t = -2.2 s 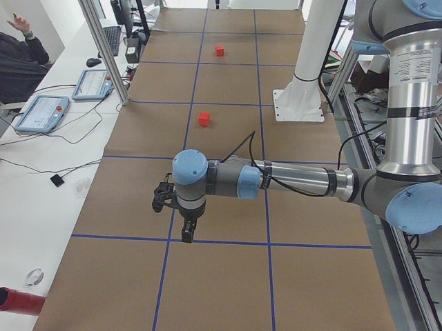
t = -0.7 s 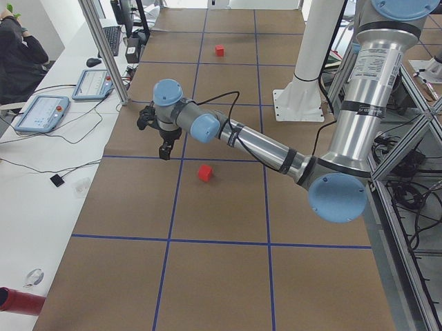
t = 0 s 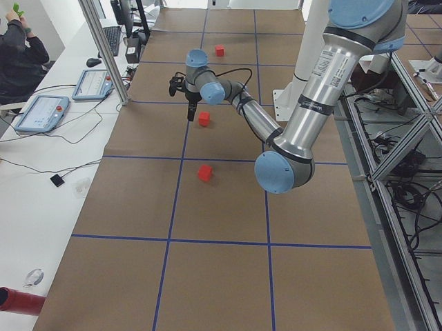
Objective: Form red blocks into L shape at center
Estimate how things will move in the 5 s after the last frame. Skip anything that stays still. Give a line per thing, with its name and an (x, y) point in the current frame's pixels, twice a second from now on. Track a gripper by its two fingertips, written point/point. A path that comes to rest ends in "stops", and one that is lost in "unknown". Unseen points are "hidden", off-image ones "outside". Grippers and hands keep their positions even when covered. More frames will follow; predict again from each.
red block: (204, 119) (204, 119) (204, 119) (204, 118) (204, 117) (201, 110) (198, 103) (197, 98) (198, 99) stops
robot's left gripper: (196, 117)/(199, 104) (199, 118)/(203, 105) (200, 121)/(203, 109) (204, 123)/(207, 111) (205, 119)/(206, 112) (201, 107)/(202, 101) (198, 101)/(199, 95) (198, 102)/(199, 96) (199, 102)/(200, 96) stops

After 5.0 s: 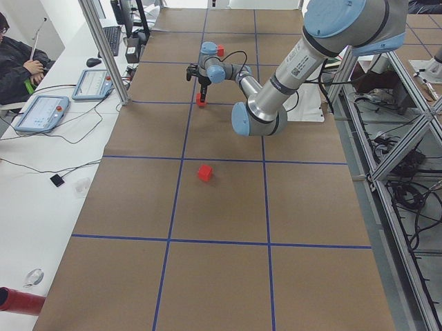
red block: (219, 50) (219, 50) (219, 50) (219, 50) (219, 50) (219, 50) (219, 50) (219, 50) (219, 55) (220, 64) (219, 75)
robot's left gripper: (202, 102)/(203, 96) (202, 103)/(203, 94) (195, 98)/(197, 87) (186, 109)/(188, 97) (181, 122)/(185, 108) (180, 123)/(184, 109) (180, 124)/(184, 110) (181, 125)/(184, 111) (178, 132)/(182, 118) (169, 153)/(176, 137) (161, 170)/(169, 152)
robot's right gripper: (214, 6)/(214, 1) (214, 6)/(214, 1) (212, 9)/(211, 4) (210, 20)/(209, 15) (215, 38)/(211, 32) (220, 47)/(216, 41) (223, 51)/(219, 45) (223, 52)/(220, 48) (218, 50)/(216, 47) (221, 63)/(219, 59) (223, 88)/(223, 83)

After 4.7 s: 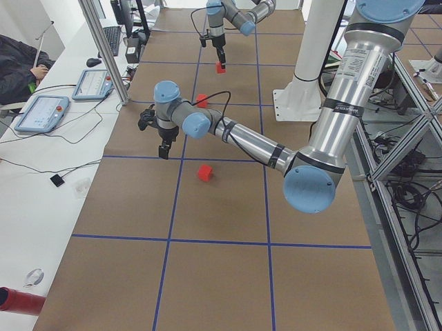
red block: (220, 68) (218, 79) (216, 91) (214, 100) (212, 100) stops
robot's left gripper: (165, 160)/(172, 144) (160, 173)/(167, 155) (159, 177)/(167, 159) (160, 177)/(167, 159) (160, 178)/(167, 160) (160, 178)/(167, 160) (160, 178)/(167, 160) (160, 178)/(167, 160) (161, 176)/(166, 158) (174, 172)/(177, 154) (191, 166)/(196, 150)
robot's right gripper: (224, 72)/(222, 68) (221, 96)/(221, 92) (217, 103)/(218, 98) (215, 103)/(216, 98) (212, 102)/(213, 97) (212, 102)/(212, 97) (211, 102)/(212, 96) (211, 102)/(211, 93) (206, 98)/(207, 89) (202, 84)/(203, 76) (202, 76)/(203, 68)

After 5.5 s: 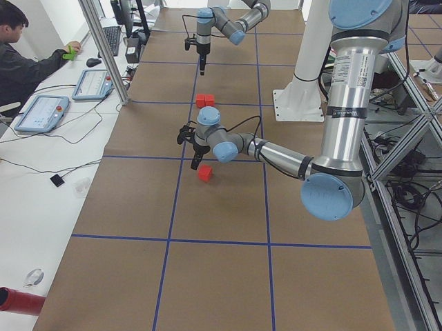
red block: (204, 172) (204, 172) (205, 172) (205, 172) (200, 160) (194, 143) (189, 126) (189, 111) (192, 110) (194, 109) (197, 107)
robot's left gripper: (194, 168)/(201, 153) (197, 173)/(204, 158) (199, 177)/(206, 163) (202, 176)/(207, 166) (196, 168)/(199, 159) (188, 142)/(186, 135) (189, 126)/(183, 120) (194, 113)/(185, 110) (196, 112)/(187, 112) (201, 110)/(192, 110) (202, 108)/(193, 108)
robot's right gripper: (202, 75)/(203, 67) (202, 75)/(203, 67) (202, 75)/(203, 67) (202, 75)/(203, 67) (202, 75)/(203, 67) (201, 72)/(202, 64) (203, 68)/(203, 60) (202, 59)/(200, 51) stops

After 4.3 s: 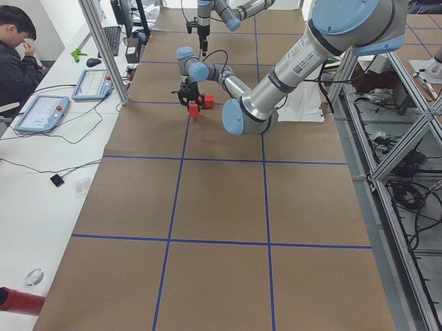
robot's left gripper: (199, 112)/(190, 112) (202, 108)/(193, 108) (203, 107)/(194, 107) (205, 106)/(196, 107) (205, 107)/(196, 107) (207, 106)/(194, 106) (207, 106)/(191, 107) (204, 110)/(189, 108) (196, 133)/(186, 125) (177, 157)/(175, 144) (166, 190)/(173, 172)
robot's right gripper: (204, 56)/(202, 49) (204, 56)/(202, 49) (204, 56)/(202, 49) (204, 56)/(201, 49) (203, 56)/(201, 49) (203, 55)/(200, 48) (202, 55)/(200, 48) (202, 53)/(200, 46) (198, 41)/(198, 34) (203, 25)/(203, 18) (211, 14)/(211, 8)

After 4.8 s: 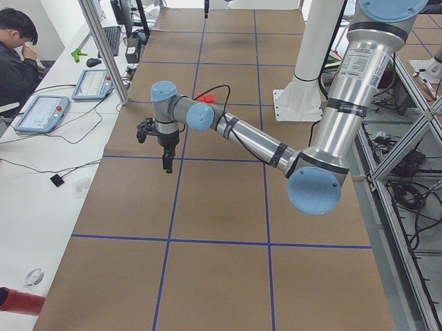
robot's left gripper: (168, 178)/(173, 161) (170, 210)/(179, 190) (173, 219)/(182, 198) (184, 244)/(192, 221) (189, 243)/(196, 219) stops
robot's right gripper: (208, 17)/(208, 11) (216, 12)/(217, 7) (220, 10)/(221, 5) (221, 10)/(222, 6) (222, 7)/(223, 4) (221, 7)/(222, 2) (224, 4)/outside stops

